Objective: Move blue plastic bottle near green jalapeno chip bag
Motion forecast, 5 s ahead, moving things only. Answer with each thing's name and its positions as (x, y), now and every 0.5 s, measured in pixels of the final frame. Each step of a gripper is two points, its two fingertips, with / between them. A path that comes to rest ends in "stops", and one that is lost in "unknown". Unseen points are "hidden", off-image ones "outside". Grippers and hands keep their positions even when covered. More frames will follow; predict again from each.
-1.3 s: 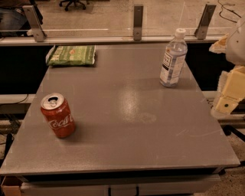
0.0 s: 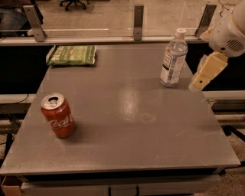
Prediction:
clear plastic water bottle: (173, 60) (173, 60) (173, 60) (173, 60) (175, 59) (176, 53) (174, 51) (163, 51) (143, 44) (128, 41) (115, 41)
robot gripper: (193, 88)/(201, 37) (179, 82)/(195, 38) (170, 76)/(187, 42) (164, 68)/(178, 47) (164, 61)/(171, 52) (166, 56)/(173, 47) (163, 55)/(171, 46) (154, 54)/(161, 45) (134, 47)/(140, 39) (119, 45)/(125, 36) (106, 44)/(112, 36)

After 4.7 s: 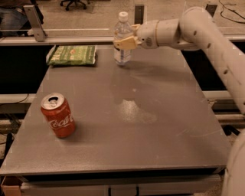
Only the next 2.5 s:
clear plastic water bottle: (123, 40) (111, 41) (103, 42) (100, 42) (99, 44) (98, 44)
robot gripper: (114, 44)/(120, 36) (102, 44)/(108, 36) (94, 44)/(100, 37) (91, 47)/(97, 36) (88, 55)/(96, 34) (100, 54)/(115, 29)

